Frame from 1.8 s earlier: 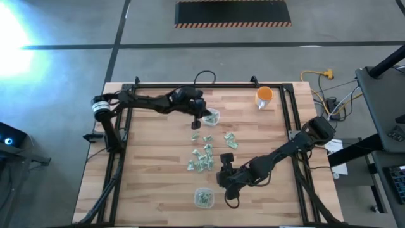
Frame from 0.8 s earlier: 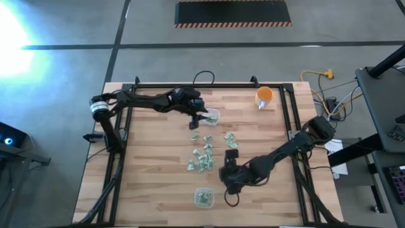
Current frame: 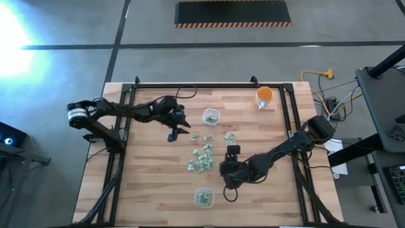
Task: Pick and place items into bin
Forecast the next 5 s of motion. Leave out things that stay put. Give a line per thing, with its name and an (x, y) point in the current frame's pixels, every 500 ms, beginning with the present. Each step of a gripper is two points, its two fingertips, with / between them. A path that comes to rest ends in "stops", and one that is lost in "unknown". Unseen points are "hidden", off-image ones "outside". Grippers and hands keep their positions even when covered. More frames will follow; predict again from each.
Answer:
green candy packet: (195, 136) (195, 136) (195, 136) (195, 136) (195, 136) (196, 134) (201, 124) (208, 114) (211, 115) stops
robot's left gripper: (191, 127)/(190, 132) (191, 131)/(190, 137) (194, 130)/(192, 138) (195, 133)/(194, 141) (195, 135)/(194, 139) (195, 137)/(195, 137) (199, 123)/(199, 123) (207, 111)/(207, 111) (209, 113)/(210, 115) (207, 111)/(207, 117) (196, 128)/(194, 135)
robot's right gripper: (223, 164)/(223, 162) (222, 164)/(222, 162) (222, 164)/(222, 162) (222, 164)/(222, 162) (222, 164)/(222, 162) (222, 164)/(222, 162) (222, 164)/(222, 162) (222, 164)/(222, 162) (222, 164)/(221, 162) (224, 162)/(224, 160) (230, 146)/(231, 144)

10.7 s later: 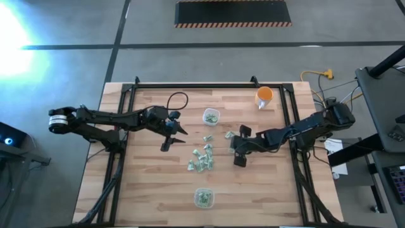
green candy packet: (232, 149) (232, 149) (232, 149) hidden hidden hidden hidden (204, 199) stops
robot's right gripper: (231, 147)/(231, 147) (229, 152)/(230, 147) (229, 154)/(231, 145) (230, 152)/(231, 147) (231, 149)/(231, 149) (221, 157)/(221, 157) (213, 180)/(213, 180) (205, 198)/(205, 198) (203, 197)/(203, 196) (206, 194)/(203, 188) (215, 166)/(214, 161)

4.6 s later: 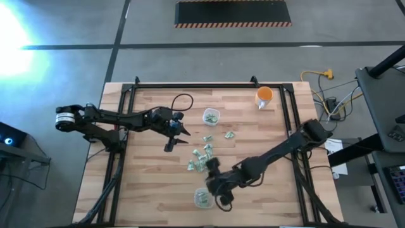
green candy packet: hidden (210, 165) (210, 165) (210, 165) hidden hidden hidden (208, 163) (208, 169) (206, 183) (205, 197)
robot's right gripper: (208, 185)/(206, 180) (212, 168)/(212, 163) (211, 167)/(210, 160) (211, 168)/(210, 160) (209, 169)/(208, 161) (209, 170)/(208, 163) (209, 168)/(209, 164) (210, 167)/(210, 165) (209, 174)/(209, 172) (208, 196)/(207, 194) (207, 201)/(206, 199)

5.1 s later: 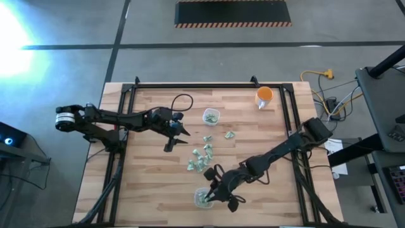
robot's left gripper: (190, 136)/(188, 142) (190, 136)/(188, 142) (190, 136)/(188, 142) (190, 136)/(188, 142) (190, 136)/(188, 142) (194, 141)/(192, 147) (197, 148)/(194, 155) (198, 151)/(195, 157) (200, 152)/(198, 158) (200, 154)/(198, 159) (199, 155)/(199, 156)
robot's right gripper: (207, 201)/(205, 199) (204, 201)/(203, 199) (204, 201)/(203, 199) (205, 202)/(203, 198) (207, 202)/(202, 196) (214, 180)/(212, 174) (223, 166)/(223, 161) (234, 156)/(234, 152) stops

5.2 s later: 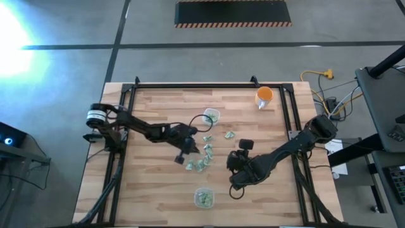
green candy packet: (199, 152) (206, 135) (210, 117) stops
robot's left gripper: (200, 152)/(200, 152) (204, 134)/(204, 135) (208, 116)/(208, 116) (209, 112)/(209, 112) (212, 113)/(212, 113) (212, 114)/(212, 114) (212, 112)/(212, 116) (201, 118)/(200, 122) (186, 136)/(185, 141) (188, 156)/(185, 161) (192, 160)/(189, 164)

